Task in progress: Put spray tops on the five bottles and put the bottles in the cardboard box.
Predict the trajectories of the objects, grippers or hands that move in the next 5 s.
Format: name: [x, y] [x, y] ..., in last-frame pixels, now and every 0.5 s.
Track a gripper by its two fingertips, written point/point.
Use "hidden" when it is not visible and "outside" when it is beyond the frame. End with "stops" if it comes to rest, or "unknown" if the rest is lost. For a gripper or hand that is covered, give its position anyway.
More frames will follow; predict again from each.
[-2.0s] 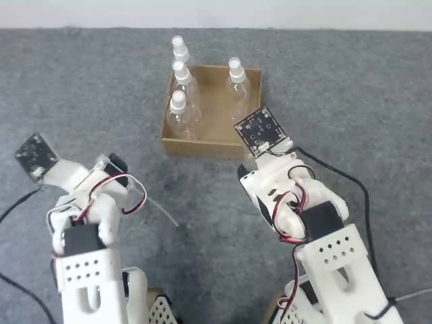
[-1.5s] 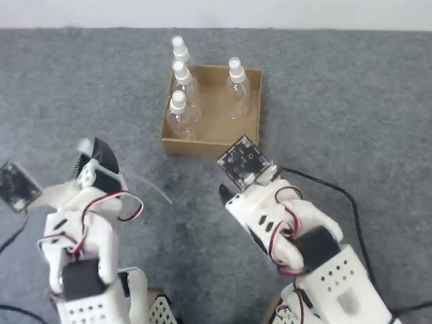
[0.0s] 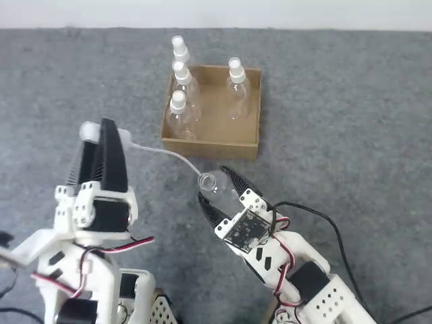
white spray top with tube: [110, 136] [118, 139] [149, 145] [168, 150] [186, 158] [192, 163] [201, 174] [203, 174] [203, 170] [205, 166] [200, 173]
left gripper: [90, 132]/[105, 118] [100, 133]/[116, 121] [134, 138]/[151, 129] [153, 142]/[171, 136] [172, 148]/[191, 143] [181, 152]/[201, 149] [192, 160]/[213, 162] [192, 167]/[213, 170] [167, 159]/[189, 160] [139, 146]/[161, 143] [157, 141]/[176, 141]

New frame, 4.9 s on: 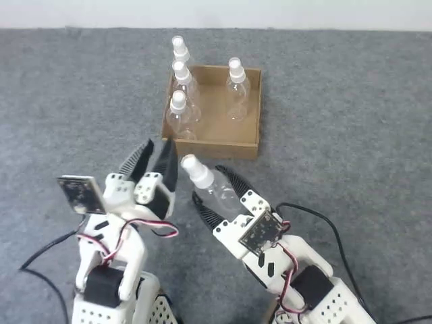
white spray top with tube: [197, 171] [211, 182] [212, 183] [215, 187] [218, 192] [222, 194] [229, 190] [234, 181] [226, 159] [221, 133] [224, 110]
clear plastic bottle: [221, 195] [216, 192] [215, 191] [215, 191] [214, 190] [215, 190] [217, 183] [220, 174] [219, 165] [220, 150] [224, 132]
left gripper: [151, 139]/[170, 137] [183, 151]/[202, 155] [188, 153]/[202, 157] [171, 152]/[186, 154] [155, 150]/[169, 152] [134, 149]/[149, 148] [125, 148]/[140, 146] [126, 148]/[140, 146] [126, 148]/[140, 146] [123, 148]/[138, 146] [119, 148]/[134, 146]
right gripper: [193, 190]/[215, 166] [193, 192]/[215, 167] [193, 192]/[215, 167] [193, 193]/[215, 168] [193, 193]/[215, 169] [195, 195]/[217, 170] [200, 189]/[224, 164] [202, 180]/[227, 154] [199, 167]/[227, 140] [199, 148]/[228, 124] [204, 126]/[232, 109]

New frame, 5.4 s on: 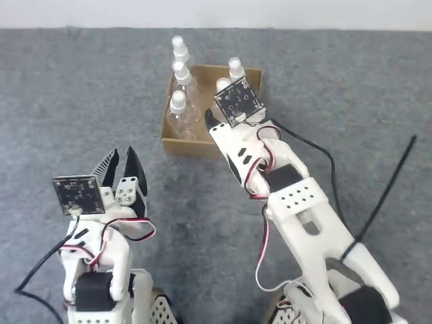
white spray top with tube: [225, 92] [231, 91] [232, 94] [234, 93] [237, 91] [239, 91] [240, 90] [241, 89] stops
clear plastic bottle: [227, 117] [232, 117] [231, 121] [234, 120] [236, 118] [238, 118] [239, 118] [240, 118] stops
right gripper: [208, 109]/[236, 97] [214, 109]/[241, 97] [213, 115]/[238, 103] [216, 112]/[241, 101] [219, 109]/[244, 100] [221, 111]/[253, 100] [224, 114]/[263, 100] [226, 117]/[273, 100] [229, 120]/[277, 105] [231, 123]/[279, 110] [235, 121]/[274, 113]

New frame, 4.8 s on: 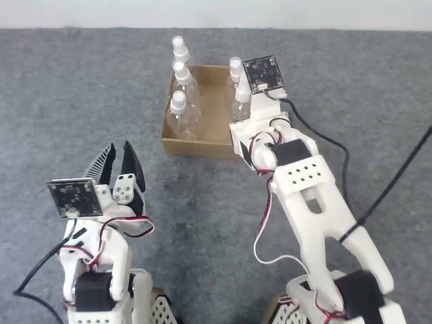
right gripper: [233, 124]/[281, 113] [239, 117]/[263, 114] [242, 118]/[253, 117] [249, 119]/[258, 117] [256, 122]/[266, 120] [264, 126]/[273, 123] [271, 136]/[280, 132] [276, 149]/[285, 147] [281, 167]/[289, 166] [278, 181]/[285, 180] [277, 194]/[285, 193]

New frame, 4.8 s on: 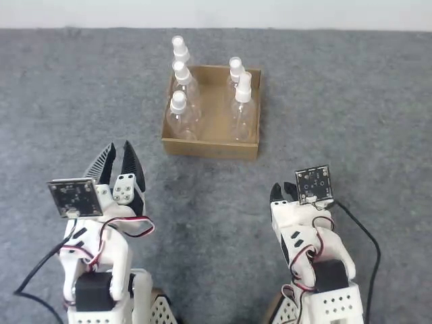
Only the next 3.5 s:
left gripper: [112, 142]/[127, 140] [128, 142]/[142, 140] [146, 153]/[159, 152] [153, 171]/[165, 172] [154, 192]/[166, 192] stops
right gripper: [277, 183]/[284, 182] [278, 210]/[286, 209] [280, 221]/[288, 220] stops

